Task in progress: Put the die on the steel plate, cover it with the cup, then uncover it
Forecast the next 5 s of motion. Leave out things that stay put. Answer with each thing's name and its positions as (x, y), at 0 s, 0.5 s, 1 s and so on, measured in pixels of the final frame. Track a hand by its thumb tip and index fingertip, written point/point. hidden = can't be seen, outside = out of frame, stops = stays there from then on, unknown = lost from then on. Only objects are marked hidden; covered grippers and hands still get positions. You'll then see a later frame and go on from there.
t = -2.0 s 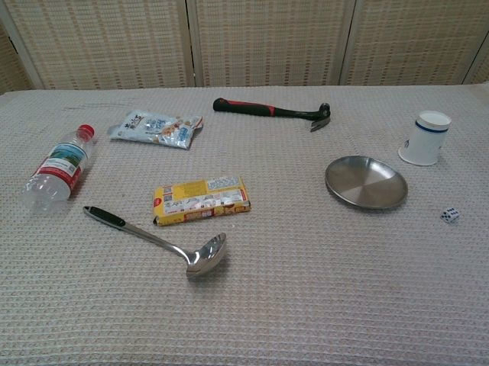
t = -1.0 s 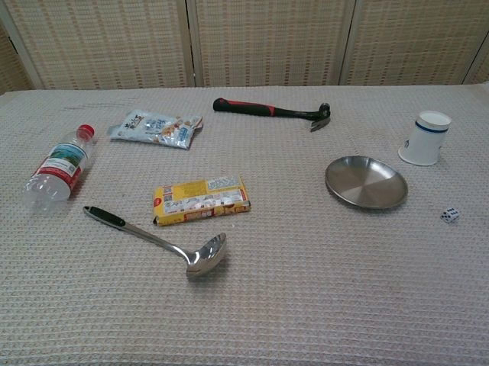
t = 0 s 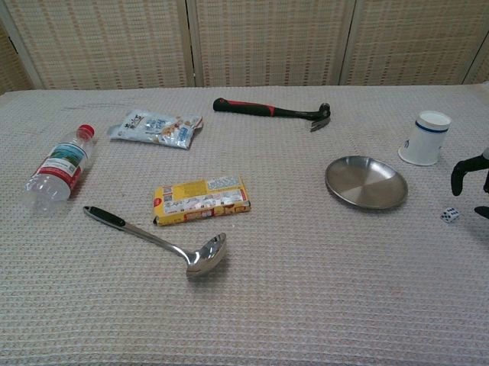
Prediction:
small white die: (450, 215) (450, 215) (450, 215) (450, 216) (451, 211) (419, 175) (398, 175) (380, 184) stops
black and silver robot hand: (476, 210)/(457, 193) (474, 220)/(455, 204) (467, 226)/(449, 209) (459, 225)/(445, 212) (454, 218)/(444, 207) (422, 181)/(414, 169) (400, 181)/(393, 167) (403, 159)/(392, 133) (417, 139)/(403, 88) (420, 144)/(406, 97) (419, 152)/(407, 113)

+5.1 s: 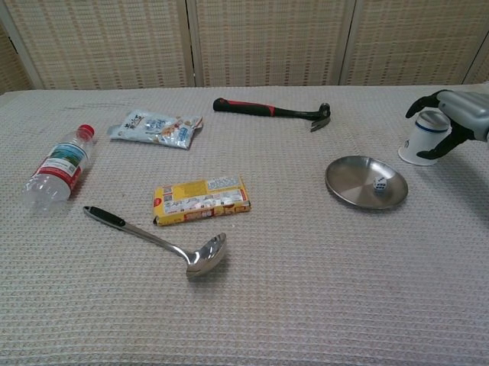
white paper cup with blue stripe: (426, 140) (429, 141) (427, 142) (402, 143) (376, 153) (371, 164) (365, 157) (361, 167) (377, 160) (372, 170) (384, 159)
black and silver robot hand: (419, 154)/(407, 116) (423, 155)/(414, 122) (418, 150)/(416, 125) (394, 150)/(393, 125) (370, 159)/(367, 133) (365, 171)/(360, 146) (357, 164)/(354, 139) (352, 173)/(348, 149) (365, 168)/(363, 146) (354, 179)/(353, 159) (365, 170)/(365, 150)

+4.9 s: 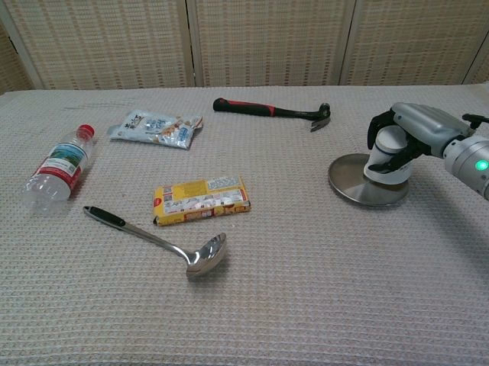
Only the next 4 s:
white paper cup with blue stripe: (389, 156) (379, 165) (392, 159) (363, 173) (386, 142) (454, 153) (464, 185) stops
black and silver robot hand: (370, 167)/(370, 147) (360, 173)/(361, 155) (373, 169)/(374, 149) (345, 178)/(345, 163) (364, 151)/(367, 133) (429, 164)/(430, 141) (451, 197)/(439, 155) (464, 195)/(442, 116) outside

